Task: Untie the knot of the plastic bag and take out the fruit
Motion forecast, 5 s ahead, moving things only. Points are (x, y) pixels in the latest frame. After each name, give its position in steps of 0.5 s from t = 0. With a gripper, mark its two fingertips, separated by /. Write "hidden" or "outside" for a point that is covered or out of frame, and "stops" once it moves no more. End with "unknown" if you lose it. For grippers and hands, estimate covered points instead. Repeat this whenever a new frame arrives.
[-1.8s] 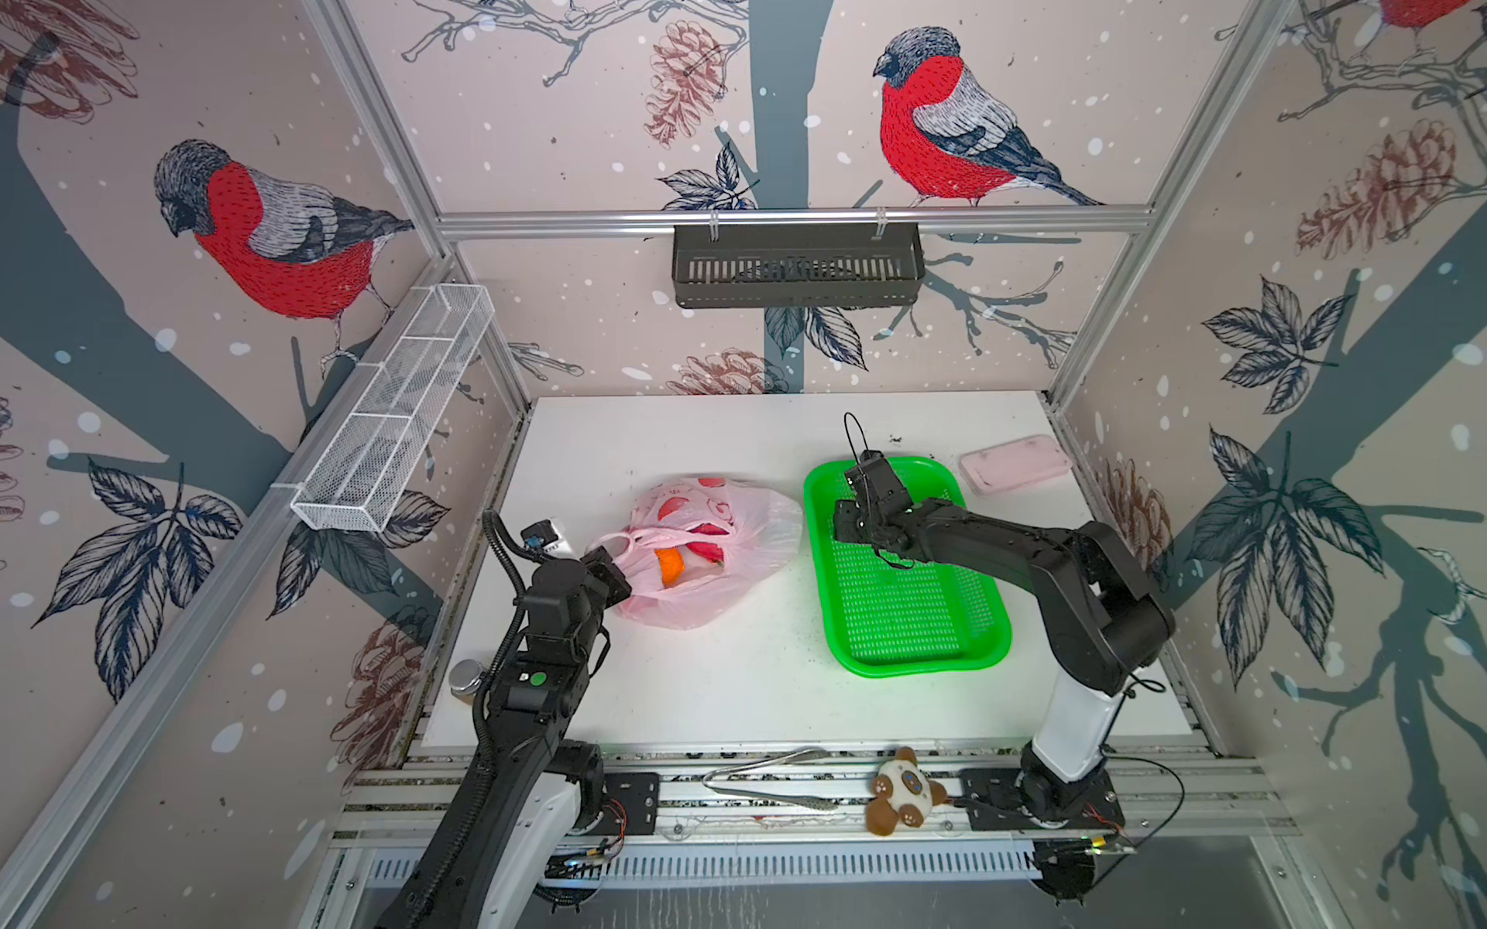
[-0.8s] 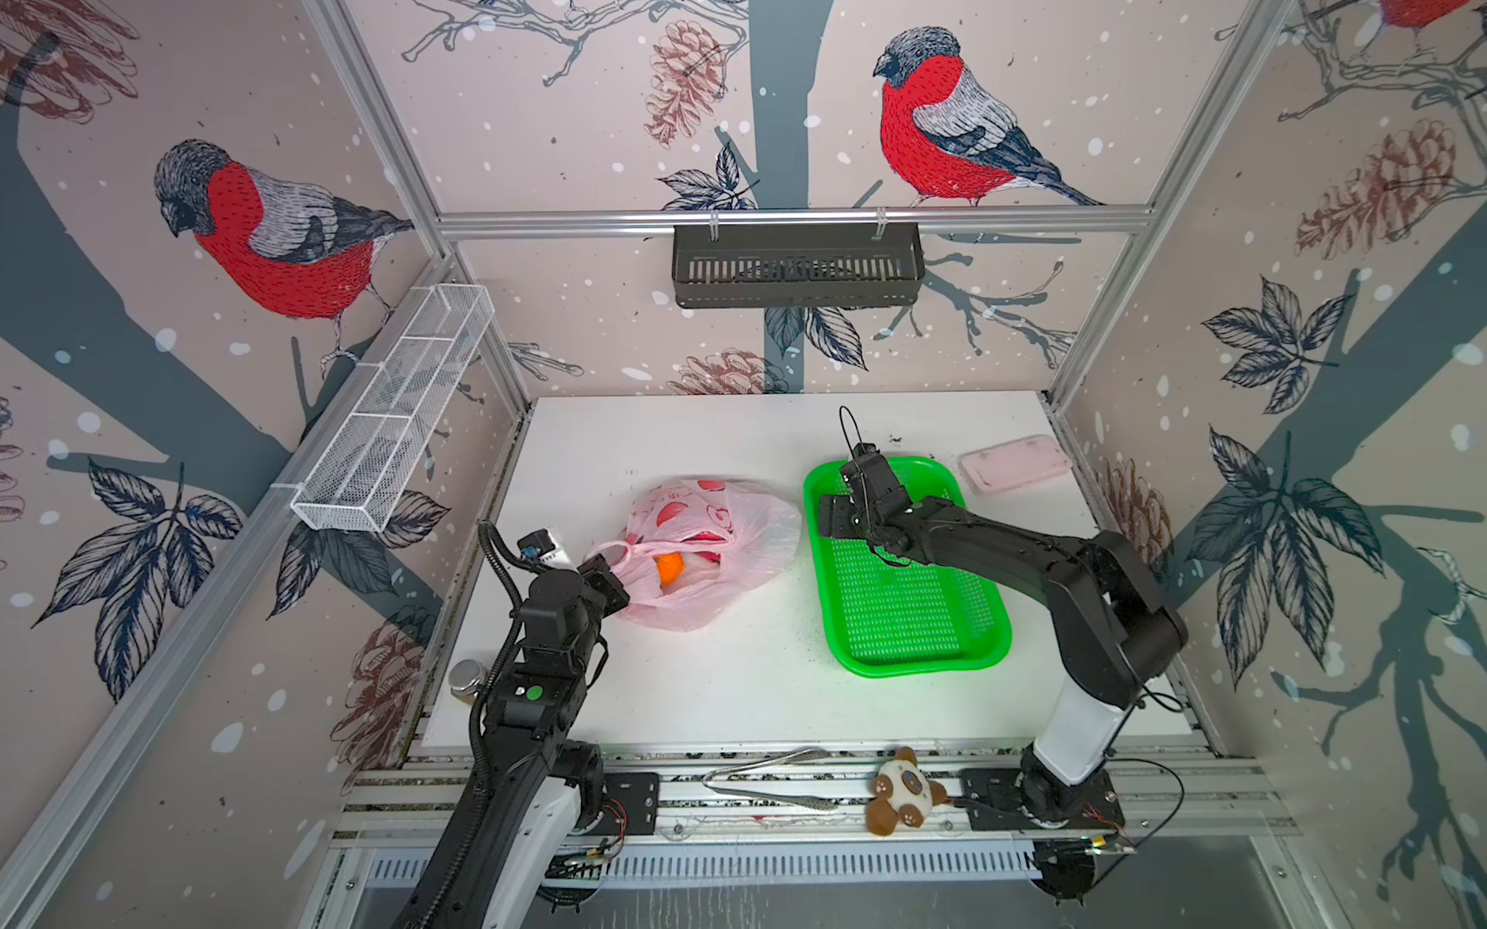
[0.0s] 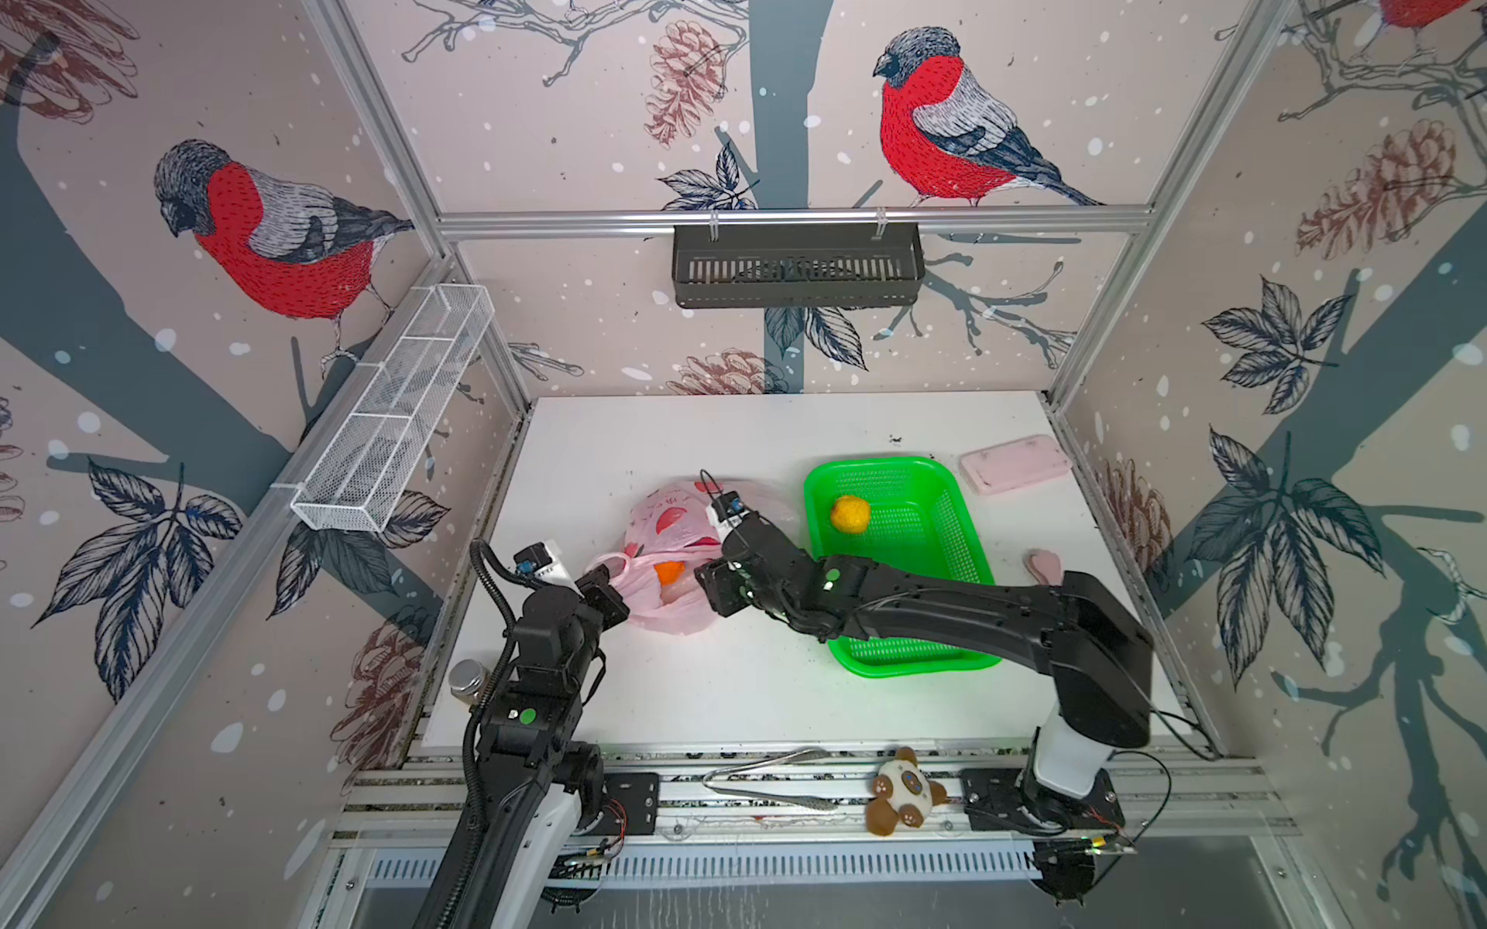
orange fruit: (669, 569) (666, 574) (665, 577) (665, 575) hidden hidden (667, 569) (671, 574) (680, 576) (690, 567) (721, 552)
right gripper: (713, 611)/(697, 571) (669, 633)/(656, 600) (667, 615)/(661, 579) (659, 599)/(658, 562) (652, 588)/(652, 552) (651, 584)/(652, 549) (660, 586)/(663, 550) (673, 595)/(673, 556) (683, 602)/(678, 561) (696, 600)/(688, 556) (723, 585)/(714, 546)

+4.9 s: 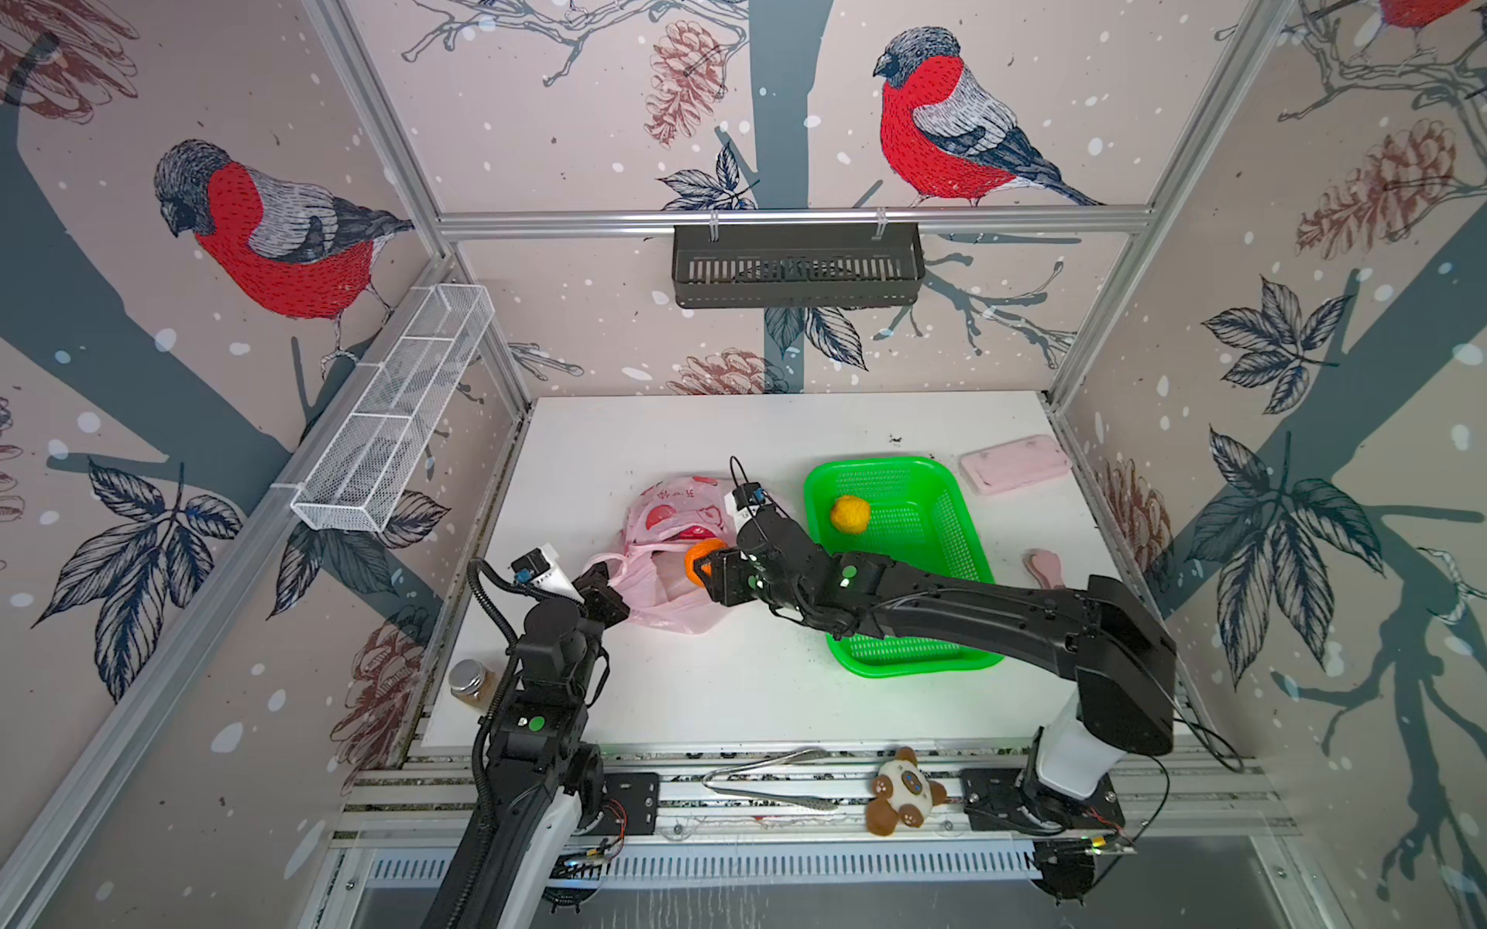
orange fruit: (706, 560) (780, 523) (856, 498) (899, 495) (900, 500) (896, 505) hidden hidden hidden (895, 506) hidden
right gripper: (709, 592)/(699, 553) (780, 557)/(775, 518) (850, 531)/(849, 492) (889, 523)/(890, 485) (890, 523)/(893, 484) (880, 525)/(885, 487) (874, 523)/(878, 485) (871, 520)/(876, 483) (871, 518)/(876, 481) (871, 514)/(876, 477) (849, 524)/(850, 484)

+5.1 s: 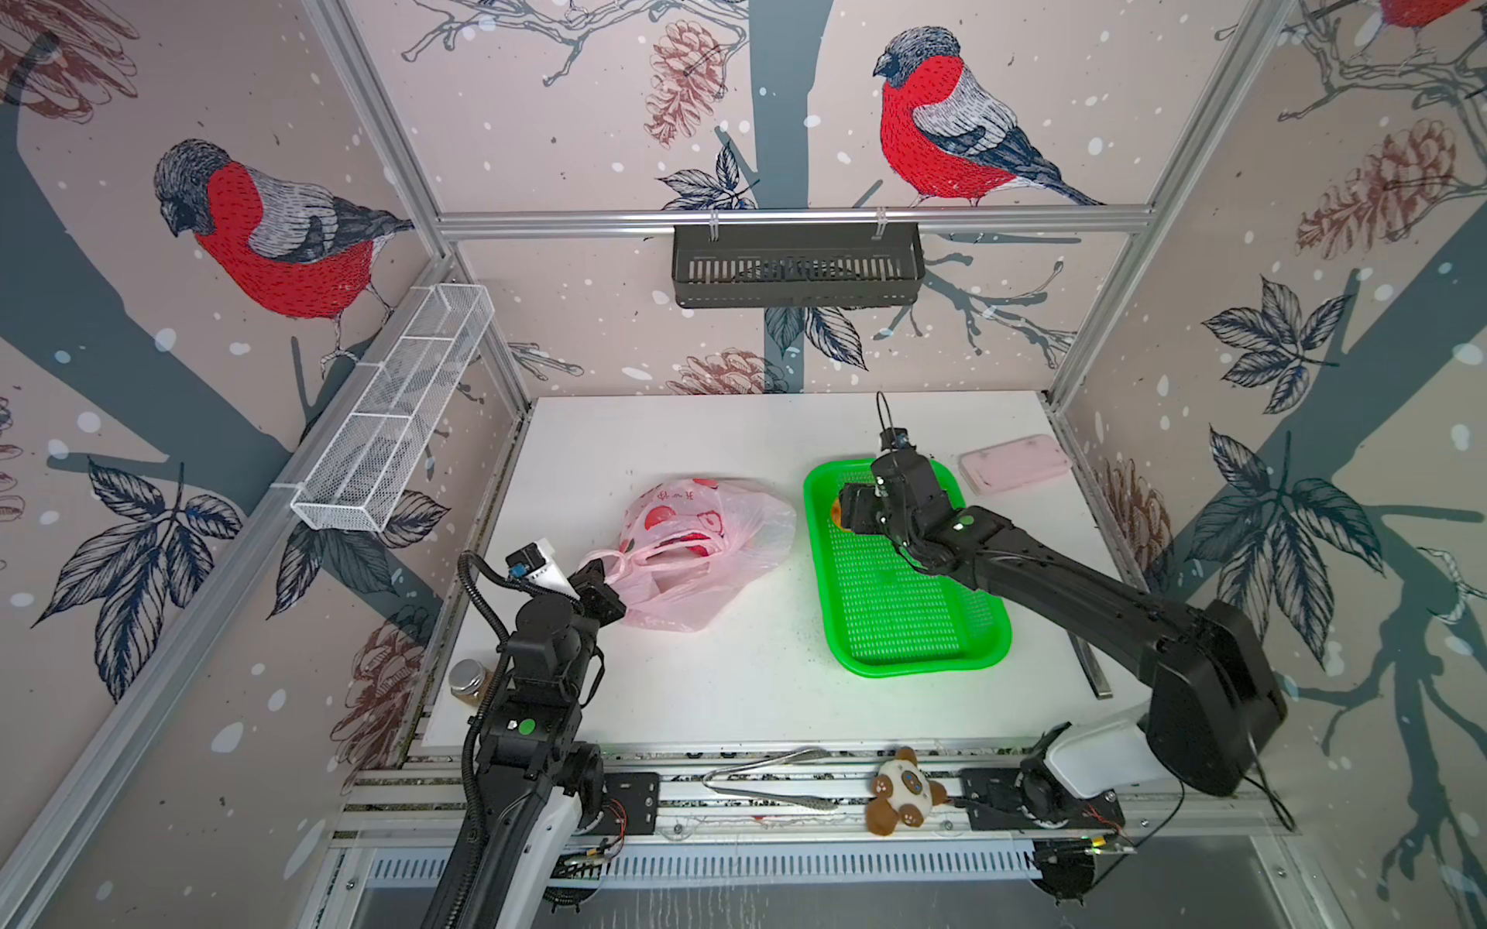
pink plastic bag: (697, 550) (695, 550) (690, 557) (686, 563) stops
left gripper: (599, 567)/(606, 574) (597, 564)/(604, 571) (594, 568)/(601, 575) (591, 571)/(598, 578) (576, 567)/(583, 574) (569, 574)/(576, 581) stops
right gripper: (843, 527)/(843, 485) (734, 590)/(716, 553) (698, 618)/(681, 585) (662, 647)/(646, 618) (681, 641)/(667, 608) (688, 620)/(672, 583) (645, 639)/(627, 608) (661, 636)/(642, 600) (745, 584)/(734, 539) (822, 548)/(822, 499) (792, 574)/(778, 527)

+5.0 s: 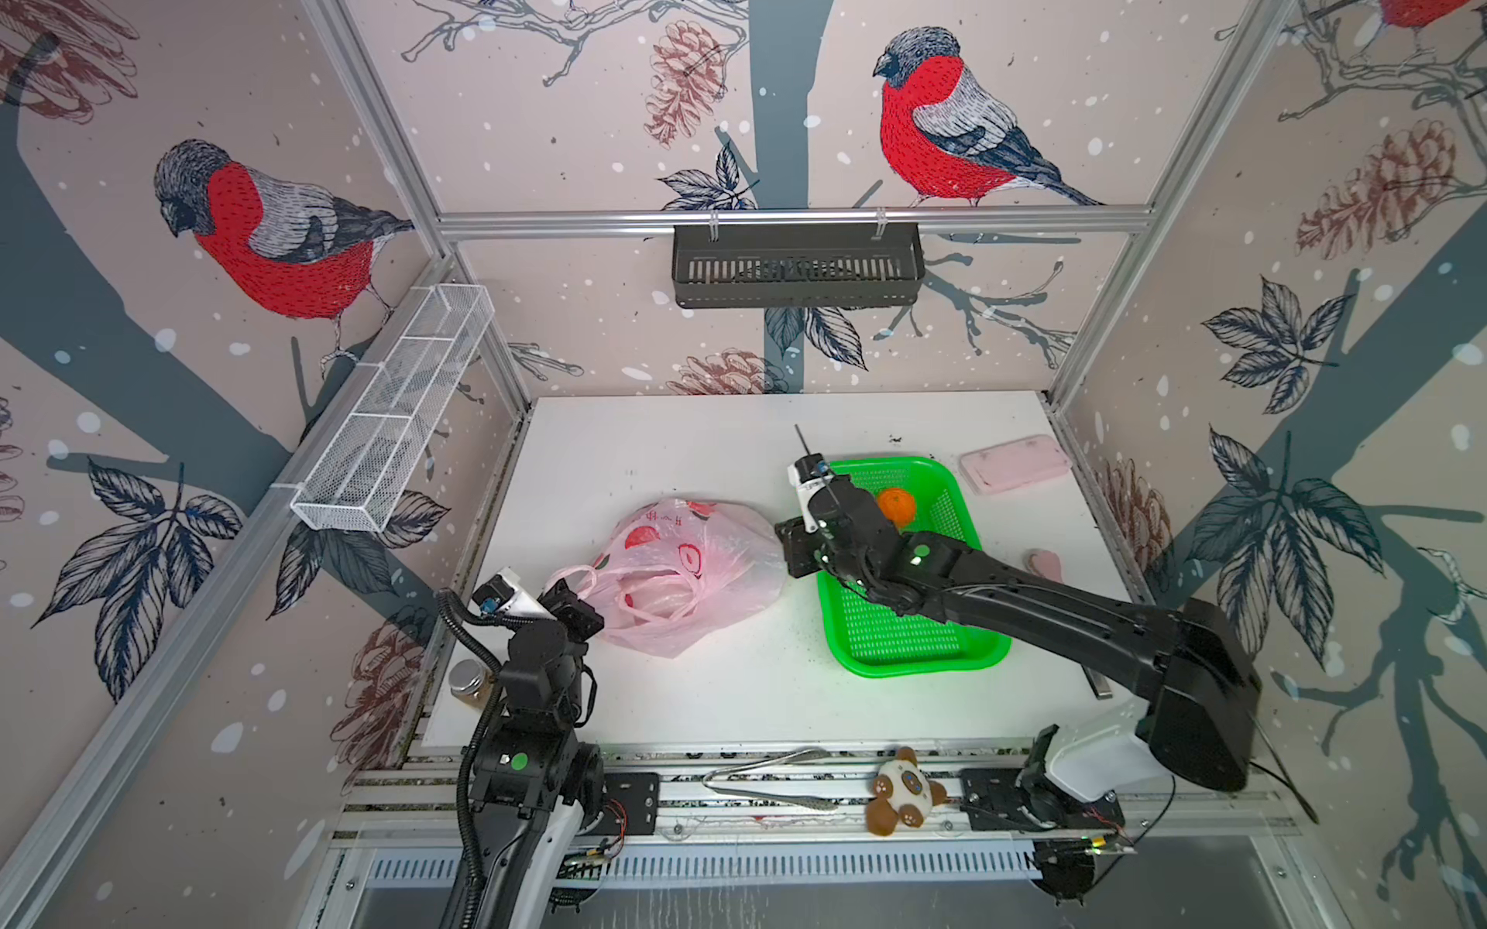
red apple: hidden hidden hidden hidden (627, 597) hidden hidden hidden (623, 602) (644, 588) (656, 582)
left gripper: (567, 585)/(574, 592) (565, 579)/(572, 586) (566, 574)/(572, 581) (565, 570)/(572, 577) (573, 556)/(580, 563) (580, 567)/(587, 574) (587, 565)/(594, 572) (594, 567)/(601, 574) (588, 575)/(595, 582) stops
right gripper: (792, 574)/(778, 527) (695, 601)/(677, 563) (645, 630)/(626, 598) (659, 650)/(643, 620) (634, 623)/(616, 590) (618, 624)/(604, 590) (607, 621)/(597, 588) (606, 616)/(601, 583) (626, 624)/(619, 585) (646, 613)/(638, 576) (660, 609)/(651, 570)

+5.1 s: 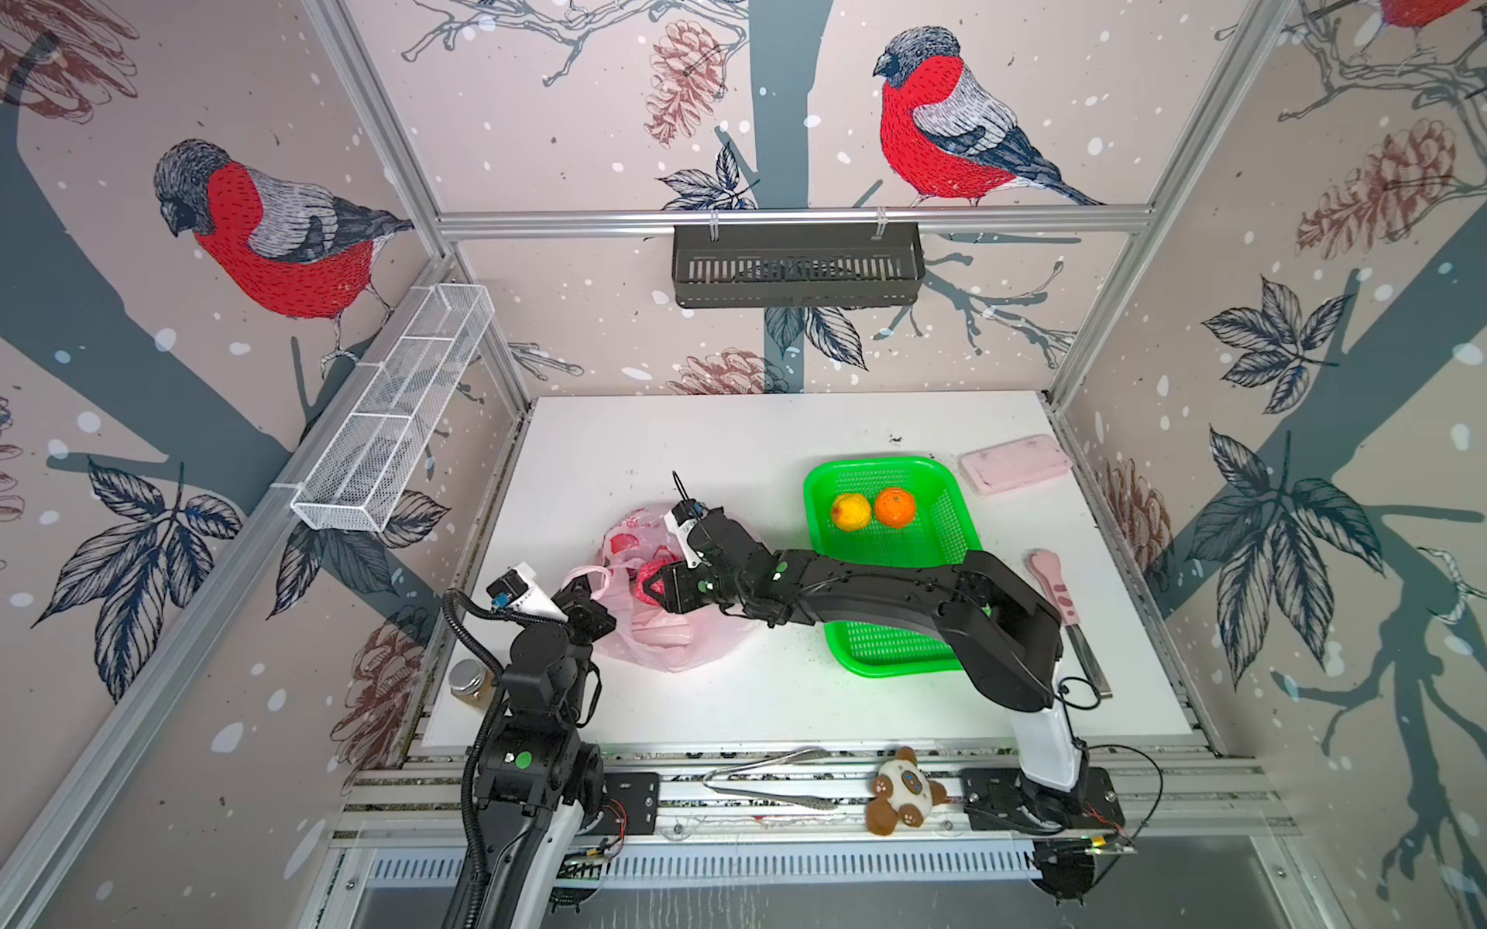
red apple: (658, 581) (676, 571) (714, 549) (777, 519) (844, 511) (868, 535) (857, 548) stops
right gripper: (662, 608)/(653, 569) (683, 604)/(669, 567) (721, 587)/(705, 547) (780, 560)/(768, 519) (846, 551)/(840, 507) (864, 564)/(864, 521) (849, 569)/(850, 530) (839, 569)/(842, 531) (834, 567)/(836, 528) (827, 563)/(829, 522) (782, 577)/(779, 536)

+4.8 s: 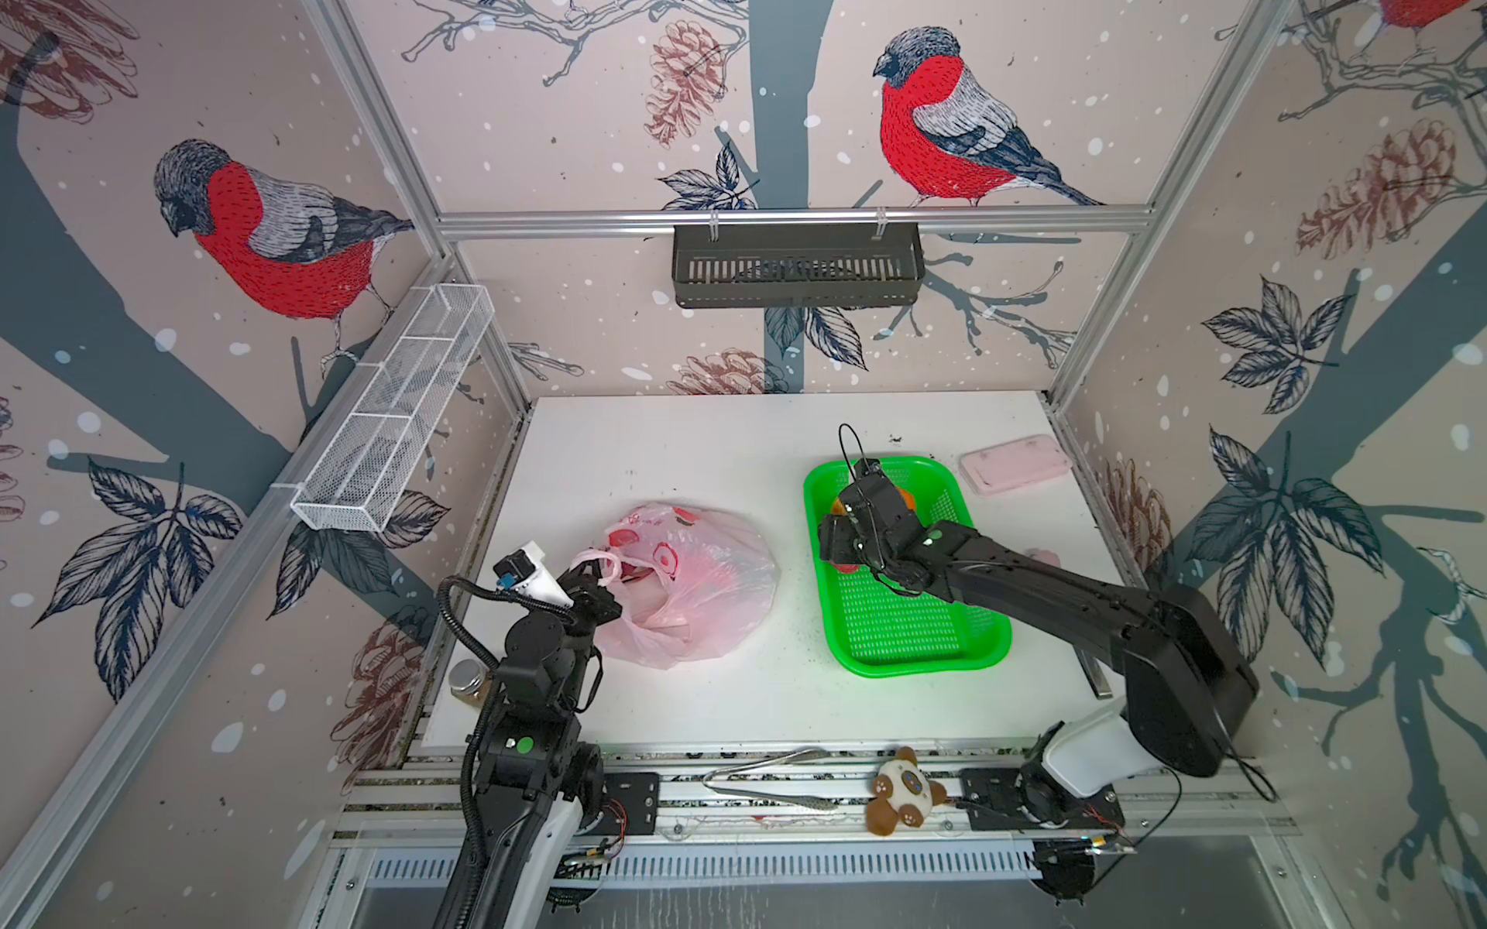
left gripper: (597, 571)/(604, 578) (597, 581)/(604, 588) (596, 588)/(603, 595) (595, 591)/(602, 598) (596, 593)/(603, 600) (598, 594)/(605, 601) (599, 595)/(606, 602) (609, 595)/(616, 602) stops
right gripper: (822, 560)/(825, 518) (721, 603)/(710, 563) (657, 627)/(644, 588) (645, 614)/(635, 576) (646, 596)/(640, 558) (641, 587)/(642, 549) (637, 578)/(644, 539) (637, 569)/(648, 532) (637, 574)/(650, 535) (639, 583)/(651, 543) (641, 586)/(647, 545)

